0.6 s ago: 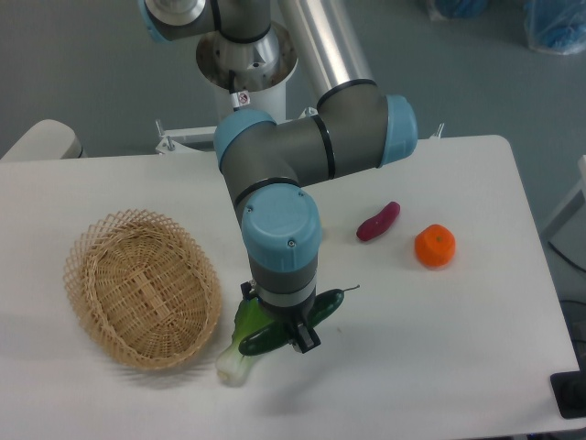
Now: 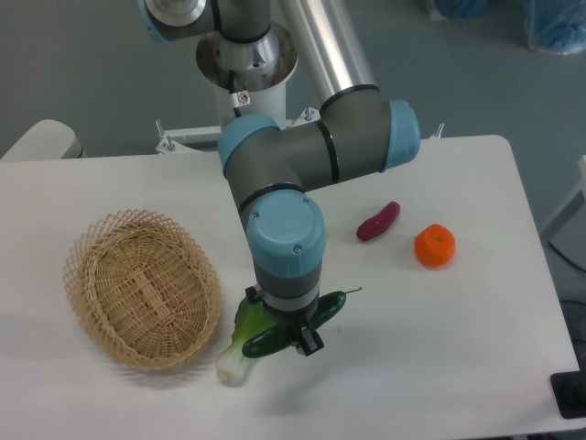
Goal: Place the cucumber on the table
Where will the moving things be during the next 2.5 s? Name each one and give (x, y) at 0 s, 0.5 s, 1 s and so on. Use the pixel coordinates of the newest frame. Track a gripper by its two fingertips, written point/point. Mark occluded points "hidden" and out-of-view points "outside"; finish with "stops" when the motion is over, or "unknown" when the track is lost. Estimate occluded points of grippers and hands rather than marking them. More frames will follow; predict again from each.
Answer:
dark green cucumber: (296, 326) (329, 311) (362, 300) (380, 293) (386, 291) (386, 291)
gripper: (291, 333)/(286, 326) (320, 319)/(317, 314) (370, 309)/(368, 303) (376, 299)/(374, 293) (390, 310)/(375, 268) (401, 319)/(383, 275)

